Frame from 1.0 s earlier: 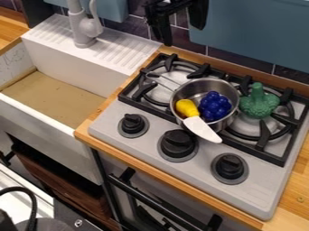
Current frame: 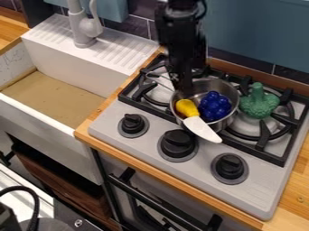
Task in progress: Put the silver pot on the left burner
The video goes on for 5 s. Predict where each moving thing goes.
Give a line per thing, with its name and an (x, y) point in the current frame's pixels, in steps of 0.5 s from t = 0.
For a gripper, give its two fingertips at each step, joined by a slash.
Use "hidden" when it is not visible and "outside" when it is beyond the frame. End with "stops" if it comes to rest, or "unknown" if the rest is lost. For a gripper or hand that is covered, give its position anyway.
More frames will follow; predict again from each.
silver pot: (204, 104) (204, 104) (204, 104) (197, 103) (172, 87) (167, 80) (169, 77) (171, 73) (173, 71) stops
toy knife with yellow handle: (197, 122) (197, 122) (197, 122) (186, 123) (154, 102) (154, 95) (162, 91) (170, 87) (175, 83) stops
blue toy grapes: (214, 106) (215, 106) (216, 108) (208, 108) (178, 92) (174, 85) (177, 80) (179, 76) (182, 72) stops
black robot gripper: (186, 95)/(200, 69) (192, 99)/(203, 79) (198, 105)/(203, 90) (194, 100)/(198, 92) (179, 78)/(183, 73) (170, 72)/(173, 67) (169, 71)/(169, 67) (168, 70)/(164, 67) (168, 70)/(161, 67) (171, 62)/(160, 48) (169, 45)/(158, 28)

